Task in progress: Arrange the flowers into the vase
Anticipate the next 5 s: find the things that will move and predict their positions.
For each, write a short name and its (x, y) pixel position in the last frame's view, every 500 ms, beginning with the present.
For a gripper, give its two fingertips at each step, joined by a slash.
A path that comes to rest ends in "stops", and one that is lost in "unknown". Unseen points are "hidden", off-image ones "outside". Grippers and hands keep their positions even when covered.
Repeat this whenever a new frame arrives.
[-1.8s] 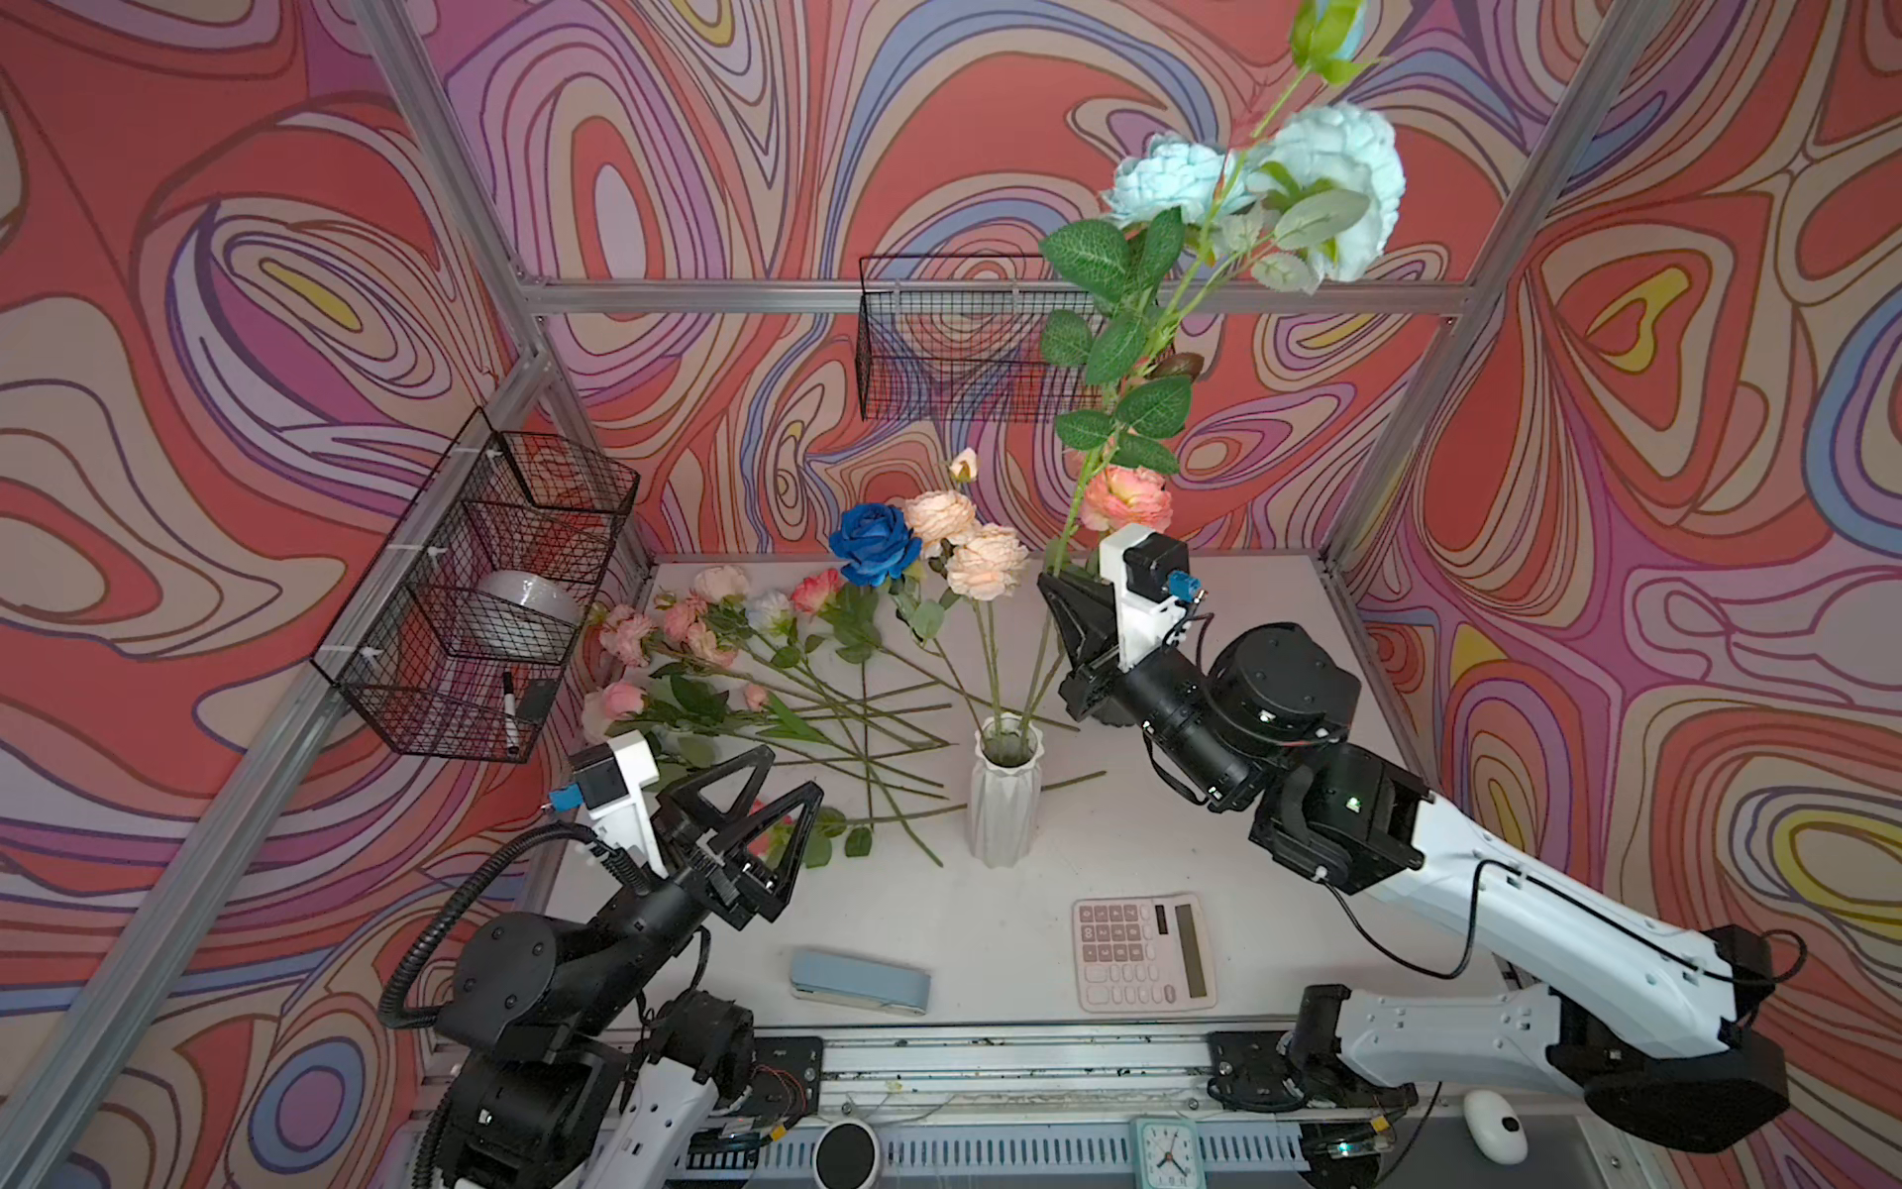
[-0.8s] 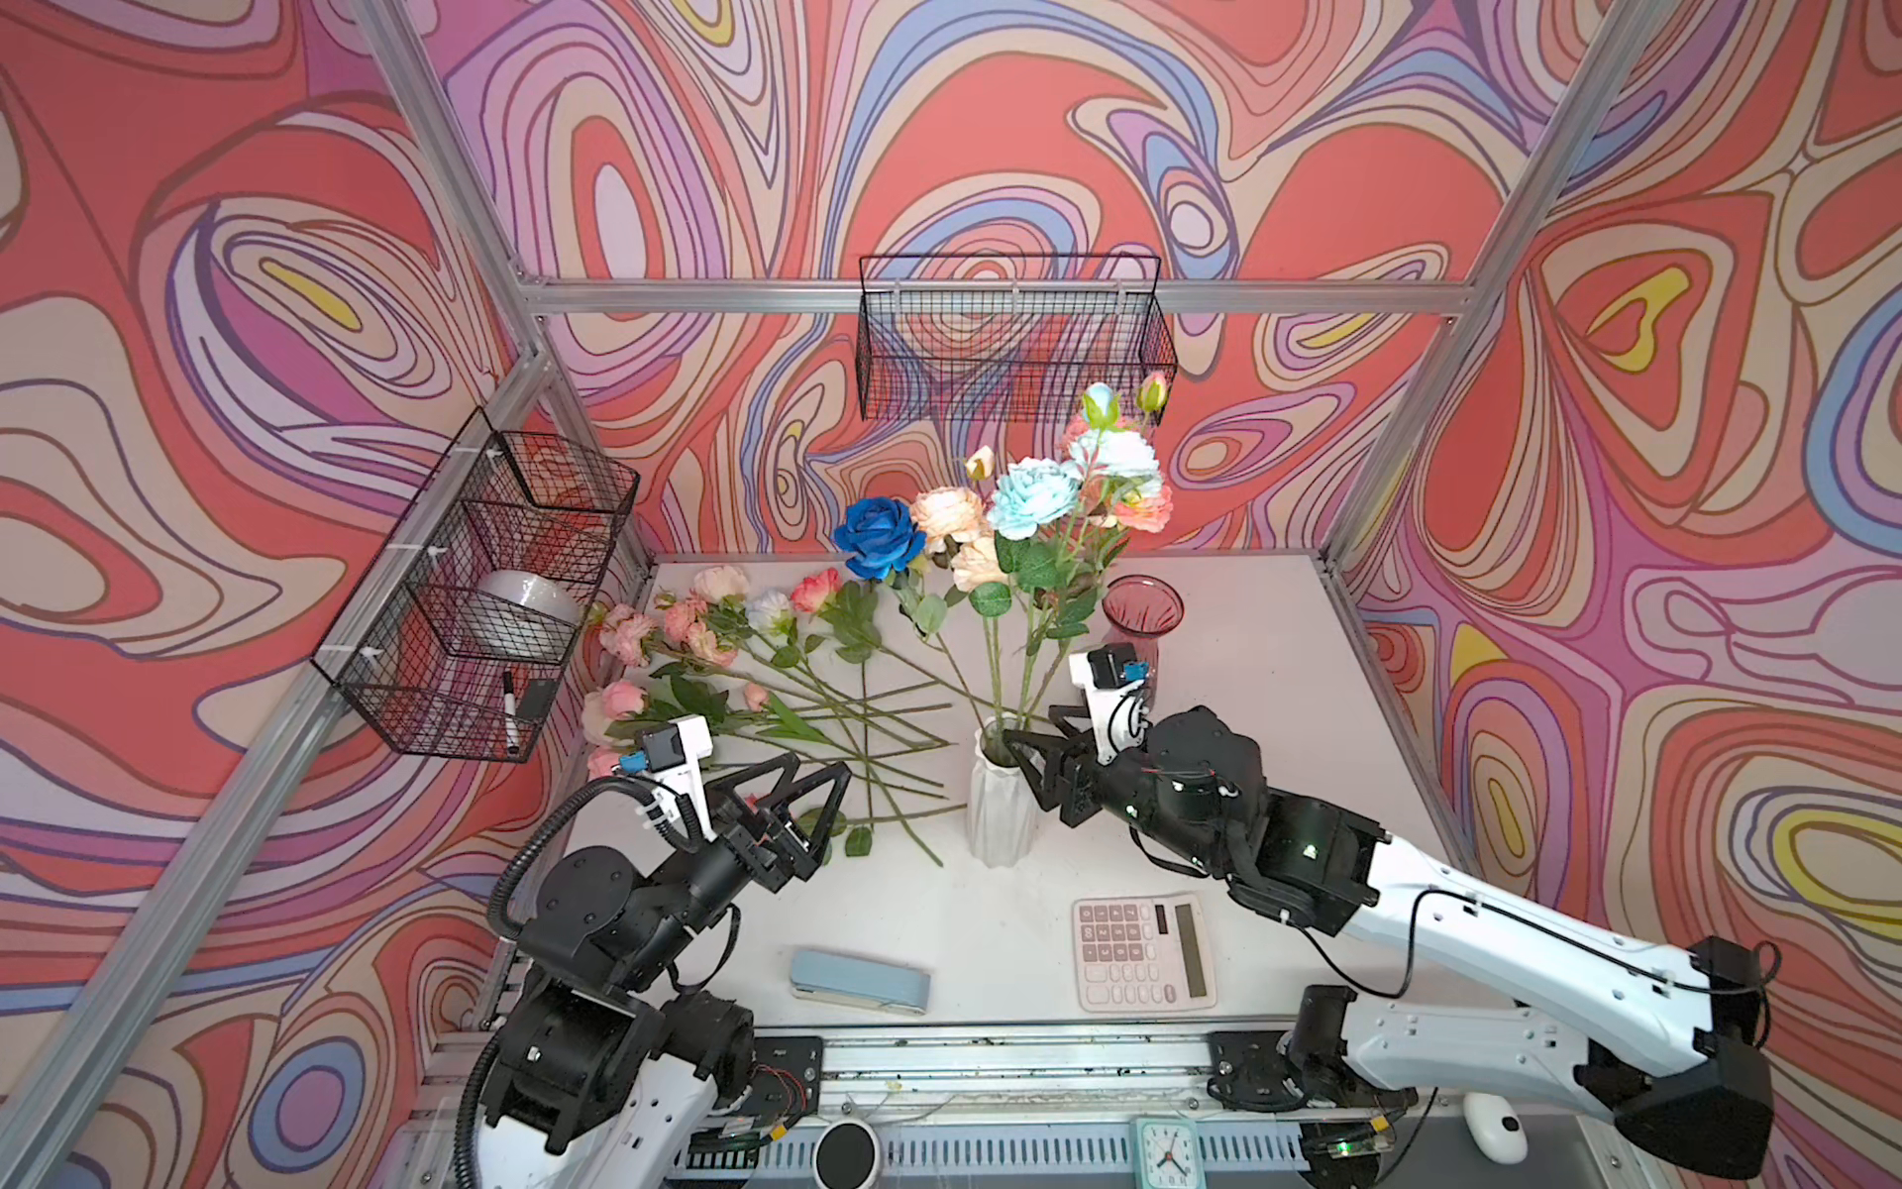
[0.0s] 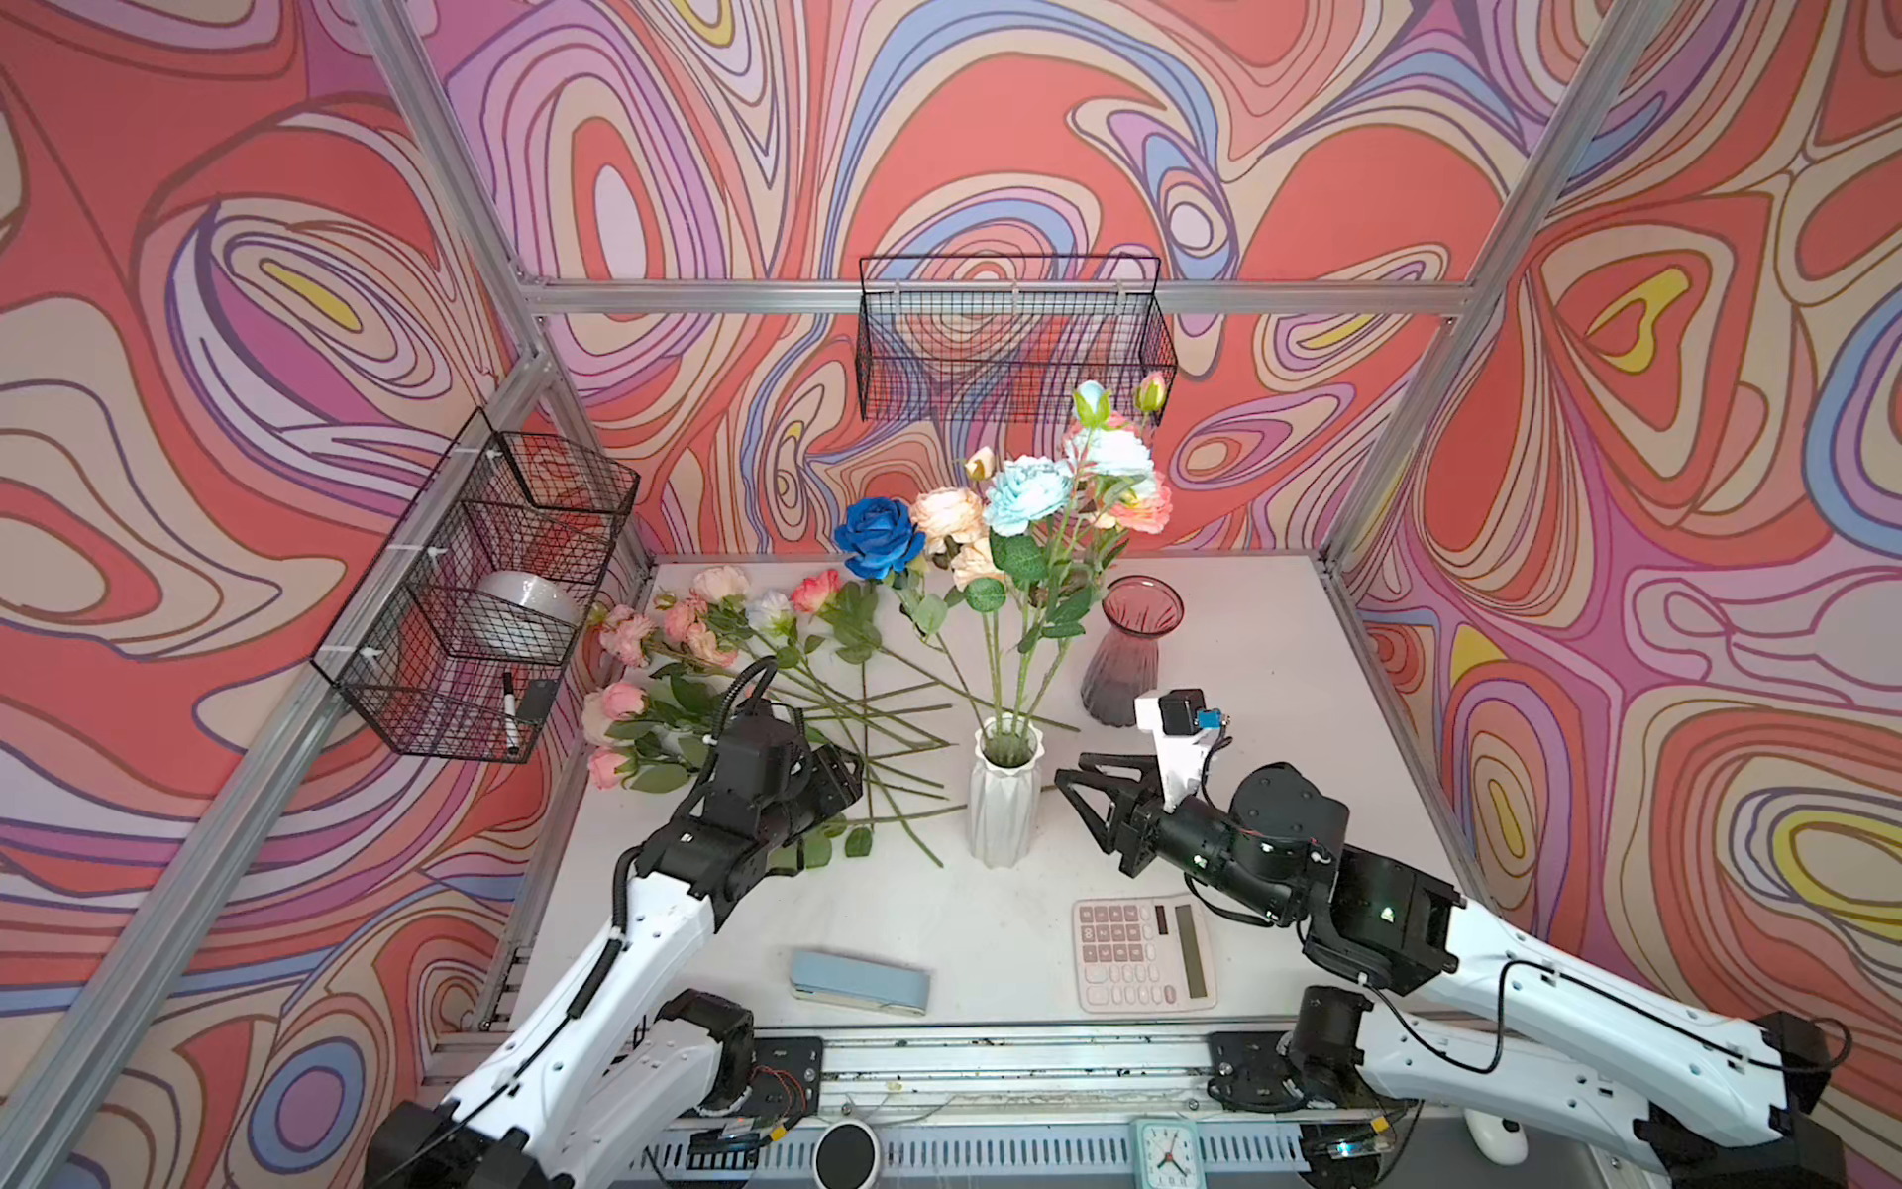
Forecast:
white rose: (835, 716) (835, 716) (835, 716) (835, 716) (835, 716) (830, 716) (793, 665) (774, 652) (793, 705) (812, 734) (905, 640)
coral rose: (868, 817) (868, 817) (868, 817) (868, 817) (868, 817) (868, 820) (868, 856) (868, 876) stops
robot's left gripper: (825, 780)/(860, 758) (807, 715)/(827, 695) (810, 675)/(830, 658) (814, 674)/(826, 664) (812, 678)/(827, 668) (820, 674)/(821, 673) (789, 613)/(792, 611) (768, 633)/(771, 632) (789, 689)/(791, 689) (822, 735)/(823, 736) (802, 719)/(831, 755)
robot's right gripper: (1058, 774)/(1078, 761) (1072, 773)/(1089, 762) (1082, 773)/(1098, 762) (1085, 773)/(1102, 762) (1082, 773)/(1100, 762) (1084, 773)/(1102, 762) (1085, 772)/(1103, 761) (1043, 788)/(1070, 763) (913, 887)/(937, 836) (841, 871)/(865, 823) (853, 840)/(854, 839)

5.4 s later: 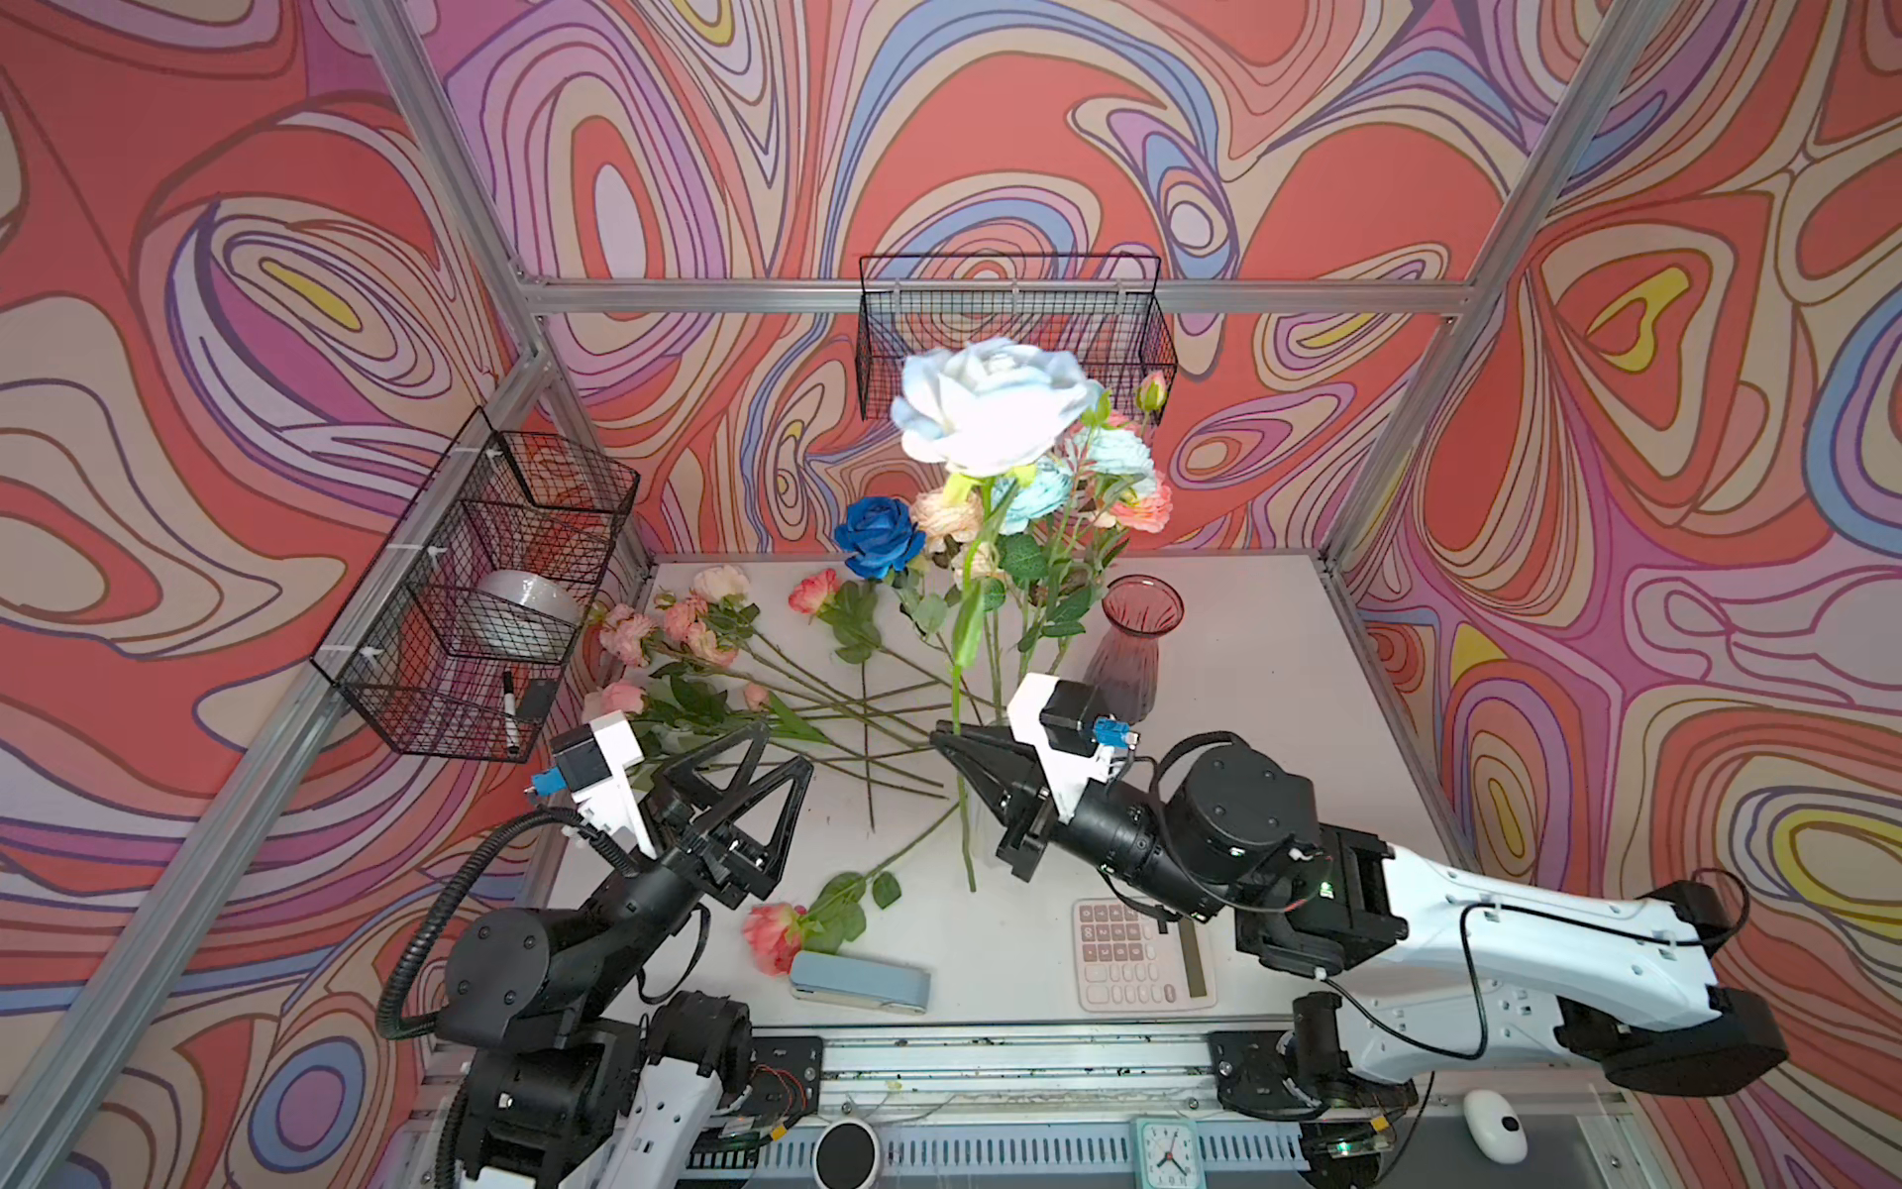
white rose: (990, 550) (1048, 535) (1025, 557) (981, 592) (945, 638) (915, 677) stops
coral rose: (868, 877) (868, 877) (868, 877) (868, 877) (868, 877) (868, 877) (868, 877) (868, 877) (859, 859) (833, 819) (804, 780)
robot's left gripper: (768, 725)/(807, 759) (783, 731)/(823, 752) (786, 730)/(825, 748) (793, 732)/(832, 745) (817, 742)/(856, 743) (814, 776)/(859, 758) (835, 831)/(875, 797) (888, 870)/(928, 836) (905, 877)/(939, 848) (859, 806)/(891, 781) (839, 778)/(863, 756)
robot's right gripper: (937, 731)/(937, 731) (988, 658)/(988, 658) (992, 633)/(992, 633) (970, 702)/(970, 702) (967, 747)/(1007, 723) (994, 757)/(1038, 738) (1039, 754)/(1063, 745) (1066, 753)/(1086, 747) (1092, 754)/(1111, 749) stops

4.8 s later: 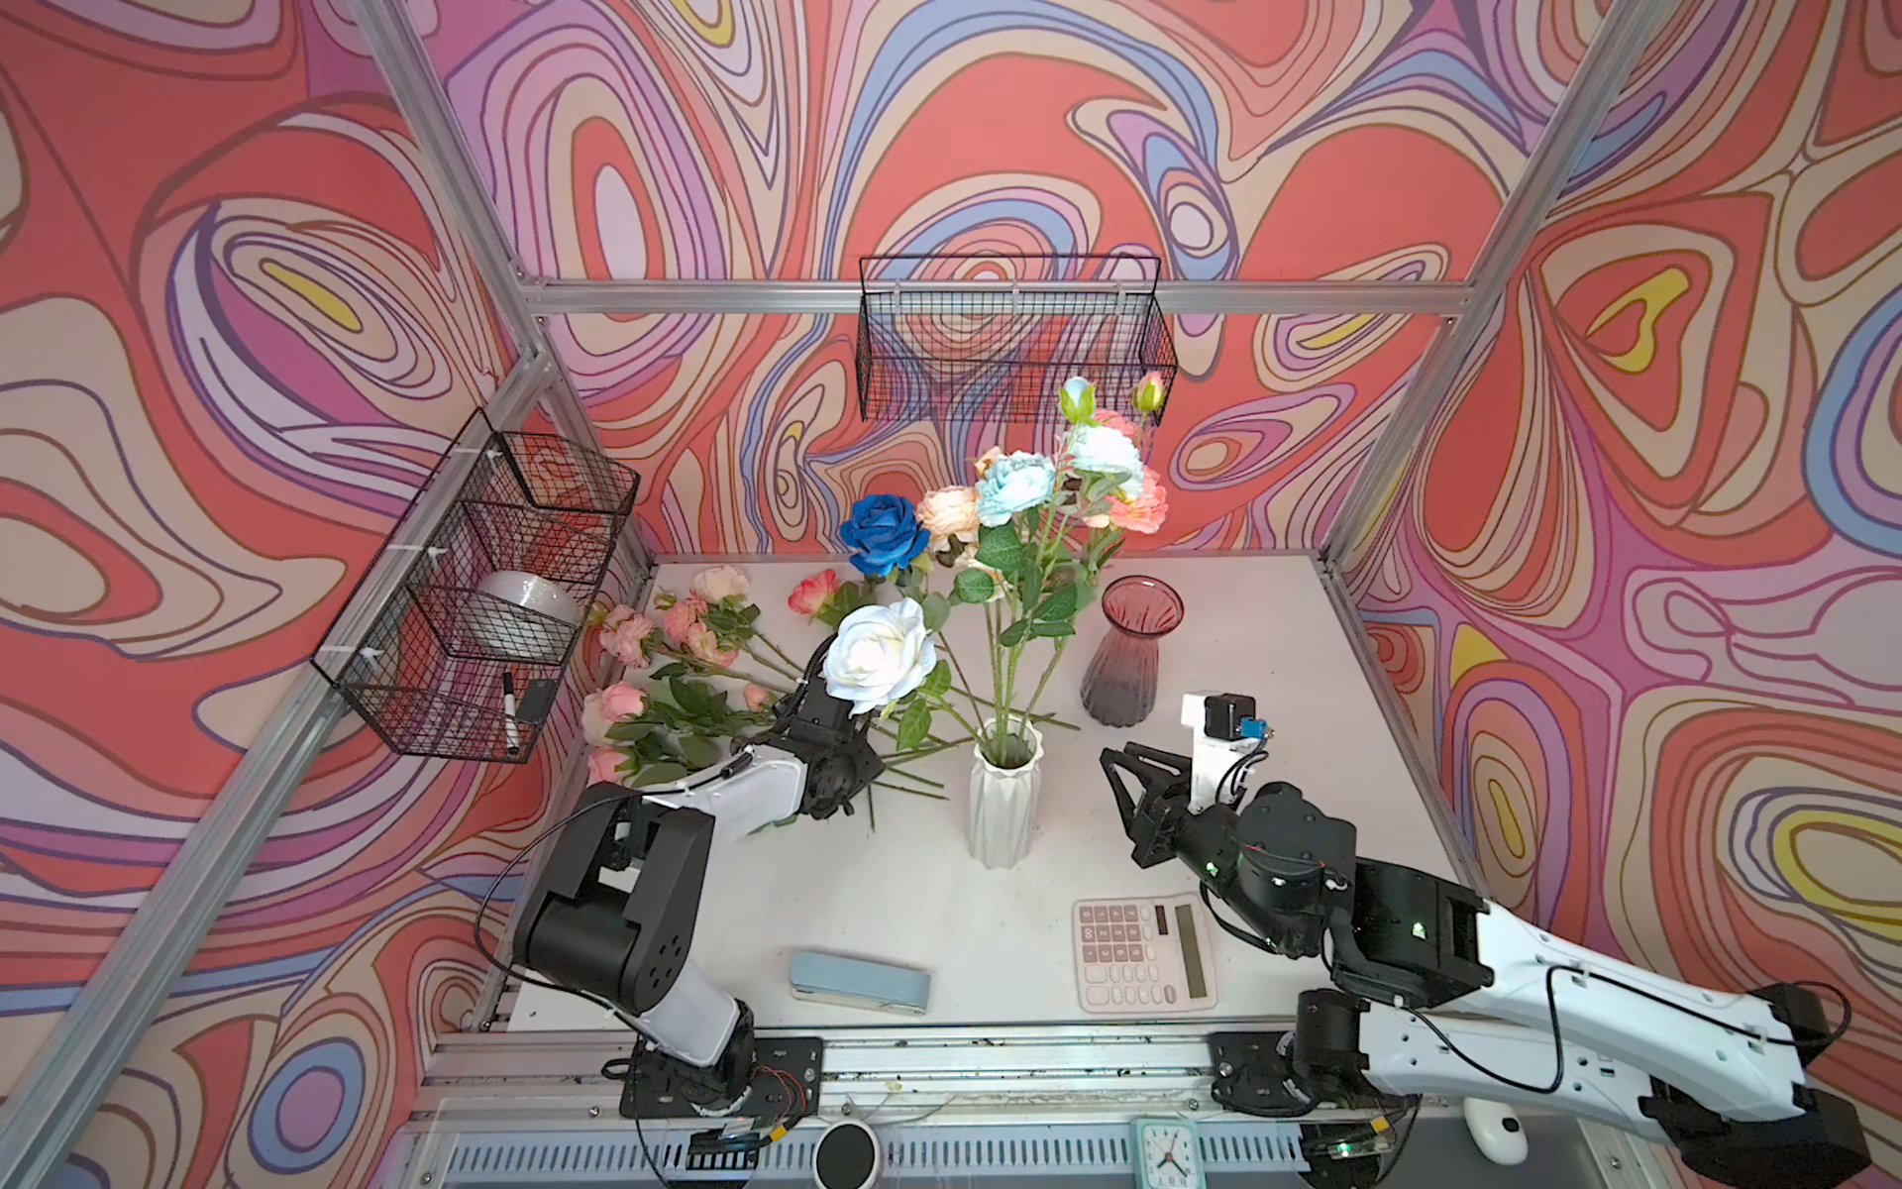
coral rose: (808, 785) (797, 773) (777, 720) (757, 666) (745, 668) (739, 707) (733, 746) (753, 756) (859, 721) (1161, 593) (1241, 503)
robot's left gripper: (838, 786)/(870, 759) (845, 766)/(860, 747) (841, 727)/(845, 719) (816, 666)/(818, 663) (724, 659)/(727, 656) (719, 706)/(722, 704) (772, 804)/(774, 806) (789, 837)/(791, 841) (778, 778)/(815, 851) (759, 774)/(807, 825) (766, 773)/(813, 818)
robot's right gripper: (1105, 753)/(1123, 749) (1106, 753)/(1124, 749) (1115, 753)/(1133, 749) (1114, 753)/(1132, 748) (1108, 750)/(1133, 742) (996, 814)/(1023, 783) (849, 958)/(873, 885) (821, 927)/(822, 926) (891, 889)/(891, 888) (999, 743)/(999, 743) (1085, 603)/(1085, 603)

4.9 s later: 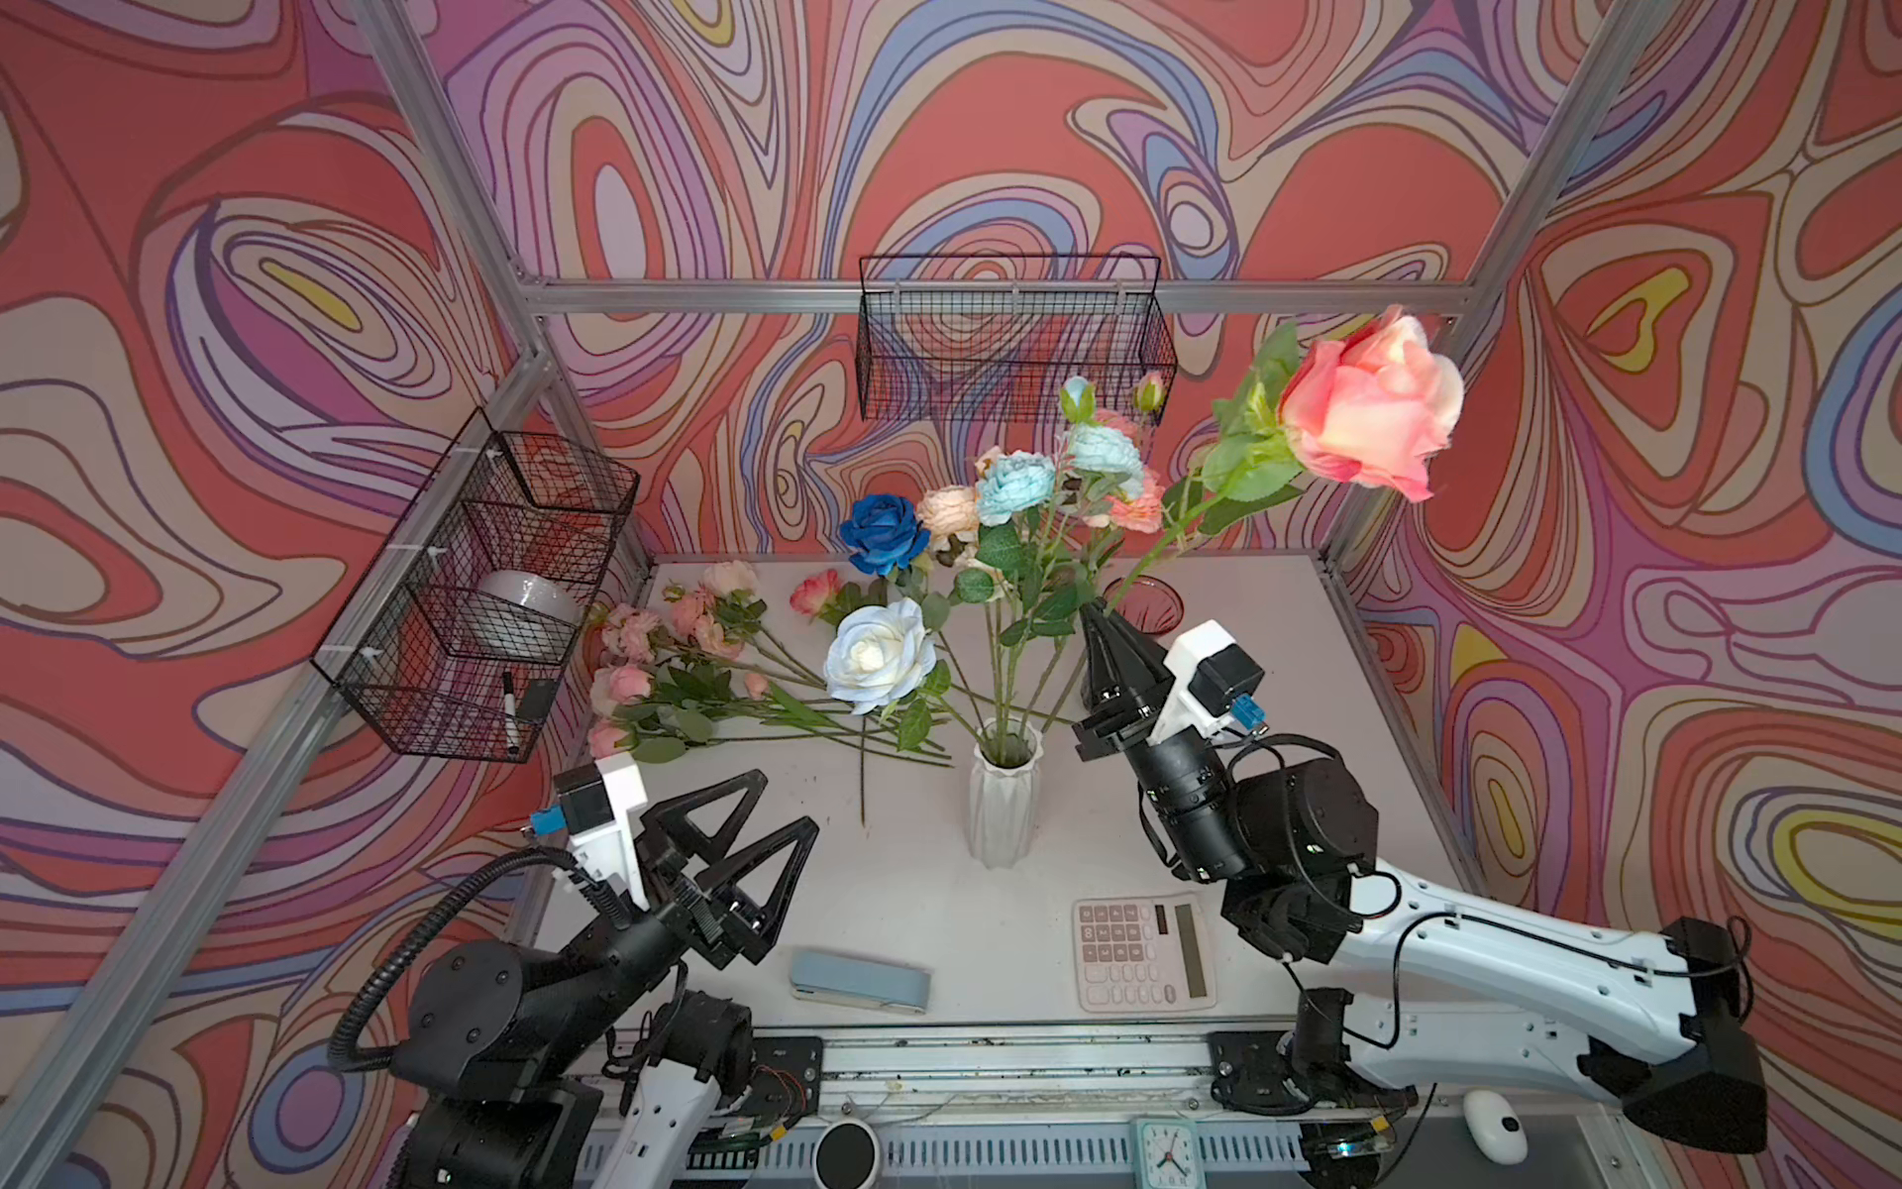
coral rose: (1266, 493) (1143, 540) (1073, 584) (1080, 625) stops
pink peony stem: (746, 687) (746, 687) (746, 687) (746, 687) (746, 687) (746, 687) (746, 687) (746, 687) (779, 651) (752, 614) (652, 565)
robot's left gripper: (765, 773)/(812, 819) (775, 770)/(824, 808) (784, 763)/(835, 789) (775, 773)/(832, 758) (802, 777)/(850, 744) (802, 745)/(825, 717) (819, 692)/(835, 673) (823, 692)/(832, 682) (823, 680)/(825, 678) (793, 631)/(795, 629) (748, 648)/(750, 645)
robot's right gripper: (1087, 605)/(1087, 605) (1028, 640)/(1028, 640) (1002, 699)/(1013, 695) (1003, 733)/(1053, 715) (1054, 780)/(1096, 759) (1075, 787)/(1101, 772) (1086, 786)/(1110, 772) stops

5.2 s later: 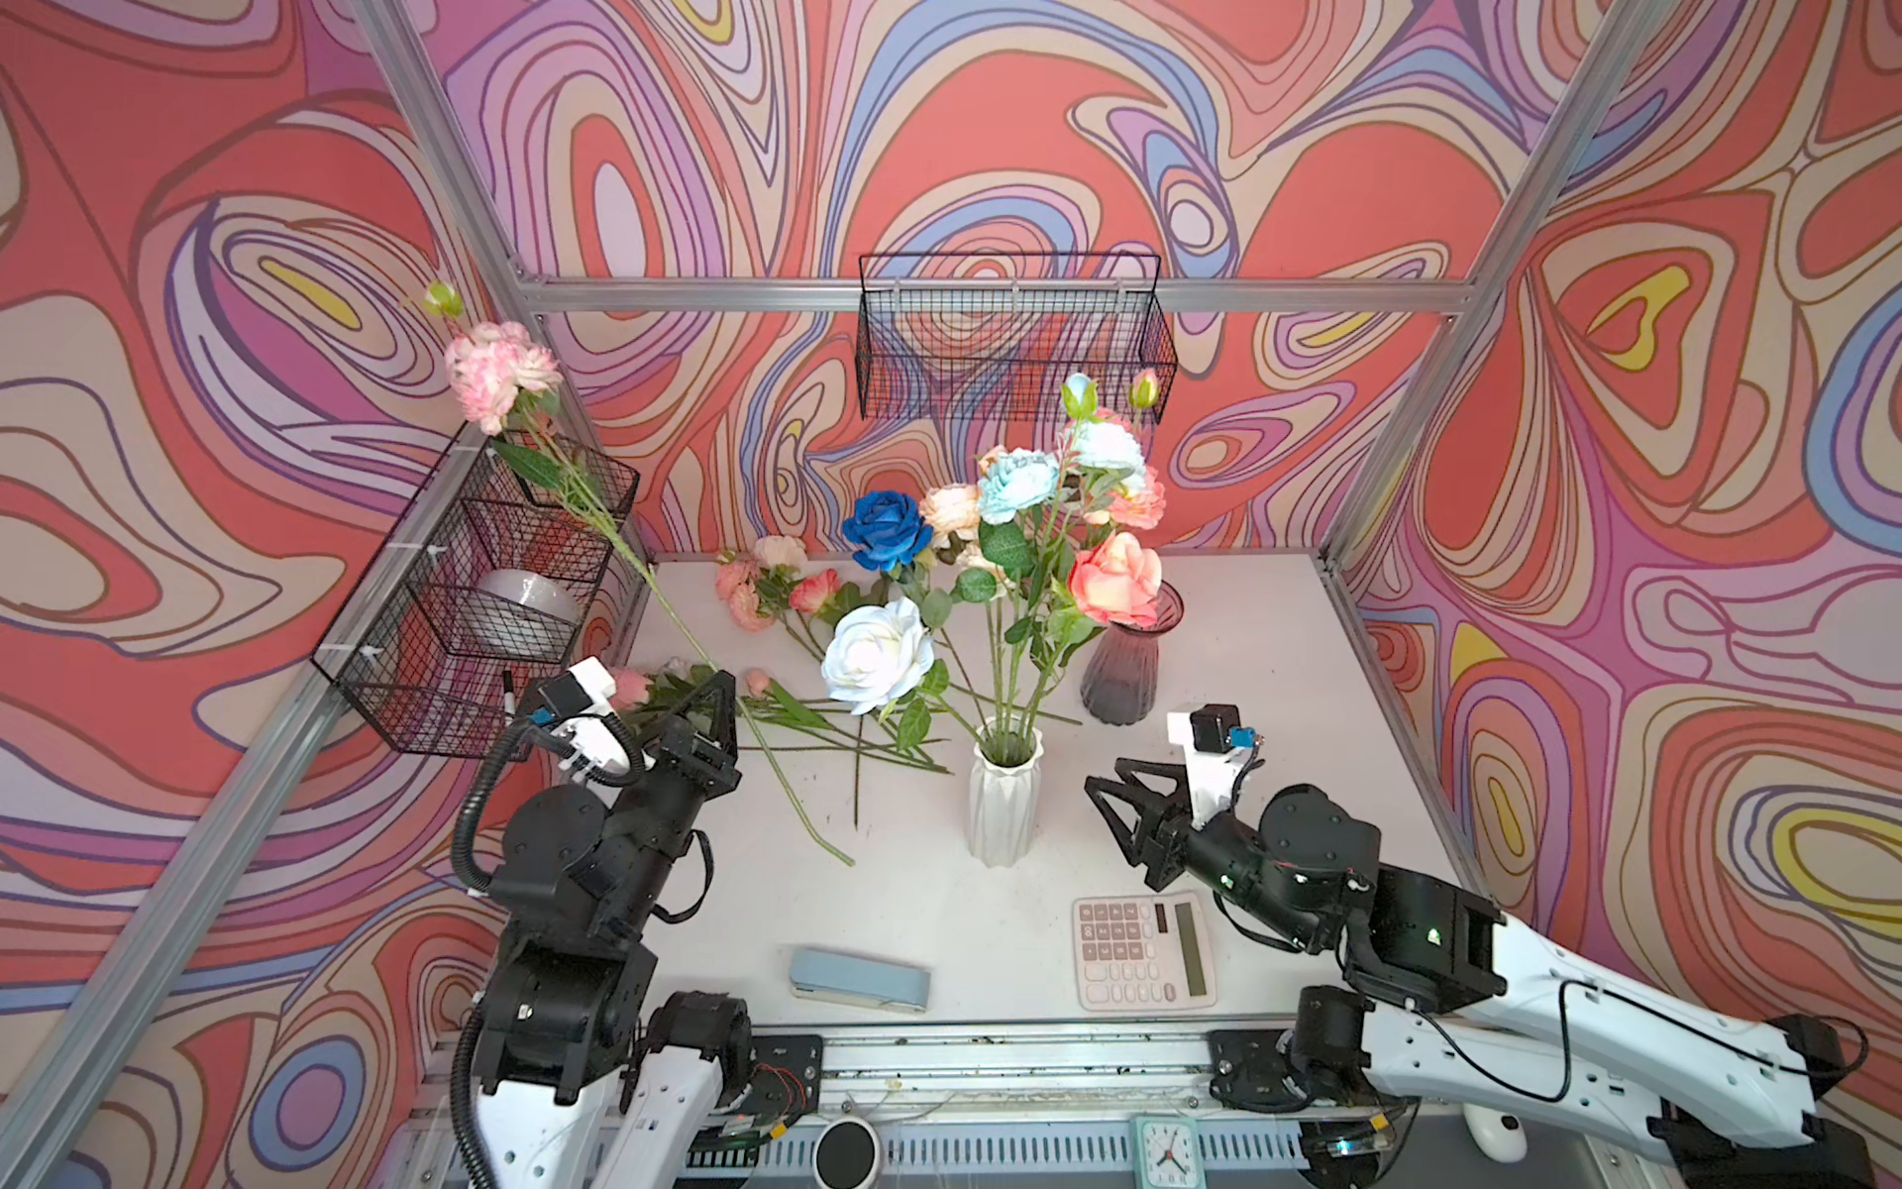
pink peony stem: (606, 544) (529, 476) (672, 416) (882, 450) (994, 492) (1041, 491) (1118, 449) (1096, 341) (999, 374) (993, 453) (986, 533)
robot's left gripper: (726, 680)/(728, 678) (721, 756)/(723, 757) (787, 794)/(789, 798) (843, 836)/(844, 841) (856, 874)/(856, 880) (839, 764)/(858, 865) (702, 736)/(765, 734) (692, 748)/(760, 723) (698, 747)/(765, 720) (702, 747)/(769, 721) (714, 746)/(779, 721)
robot's right gripper: (1087, 783)/(1114, 767) (1042, 804)/(1064, 773) (893, 908)/(908, 831) (838, 858)/(865, 763) (852, 798)/(864, 764) (911, 763)/(911, 763) (988, 704)/(988, 704) (1000, 624)/(1000, 624) (998, 598)/(998, 598) (968, 680)/(968, 680) (987, 702)/(987, 702)

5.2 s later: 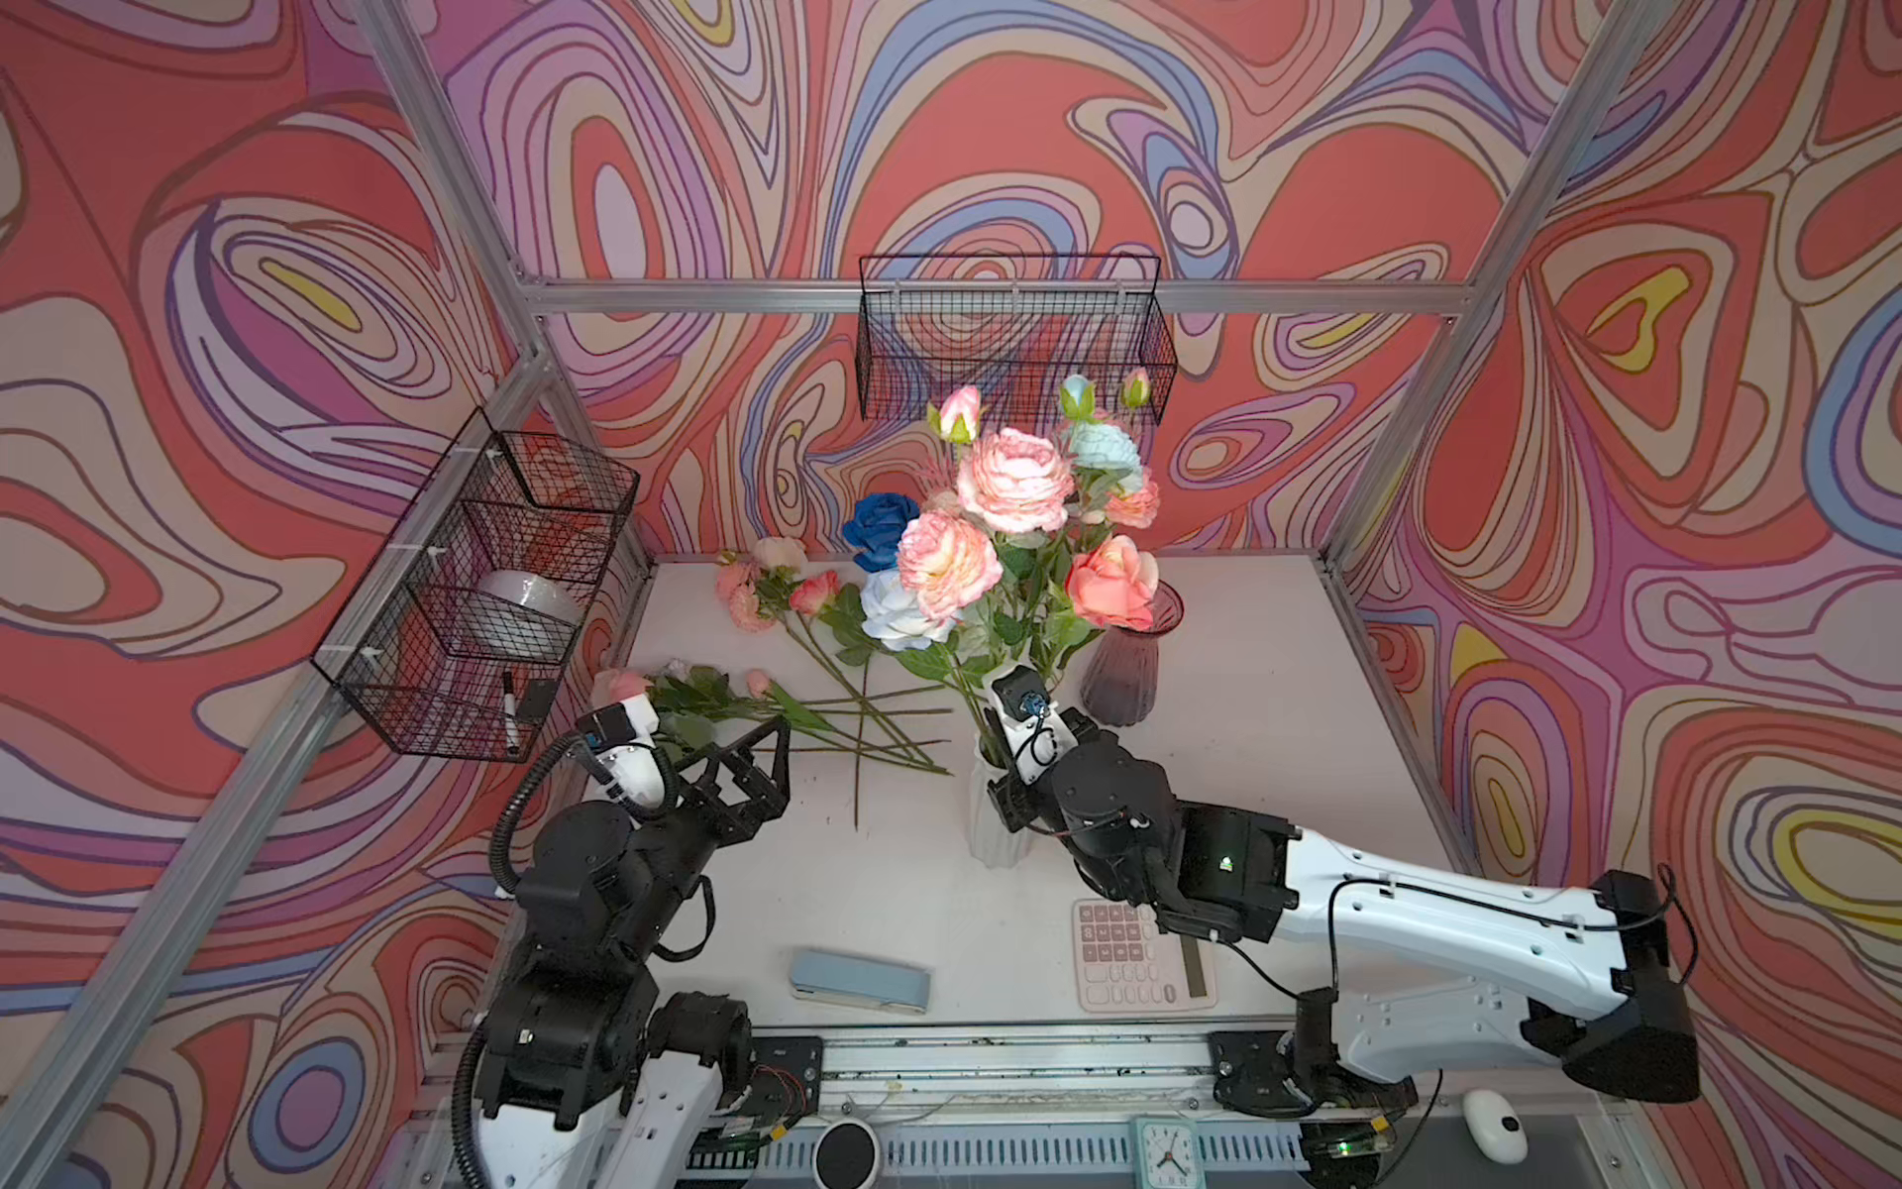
white rose: (930, 648) (911, 657) (897, 666) stops
coral rose: (1082, 633) (1068, 658) (1060, 676) (1063, 679) (1058, 684) (1058, 684) (1058, 684) (1047, 687) (1029, 691) (1010, 691) (993, 690)
robot's left gripper: (720, 745)/(784, 720) (729, 744)/(792, 720) (736, 744)/(798, 720) (745, 735)/(805, 710) (748, 736)/(807, 710) (776, 752)/(829, 717) (795, 753)/(843, 715) (832, 742)/(873, 710) (920, 740)/(962, 715) (946, 738)/(982, 719) (928, 730)/(967, 708)
robot's right gripper: (990, 712)/(990, 712) (995, 731)/(995, 731) (977, 763)/(1004, 747) (985, 779)/(1027, 751) (1005, 840)/(1062, 790) (1007, 846)/(1068, 794) (996, 794)/(1058, 748) (978, 781)/(1038, 735) (972, 770)/(1034, 726) (969, 755)/(1022, 718) (973, 751)/(1019, 719)

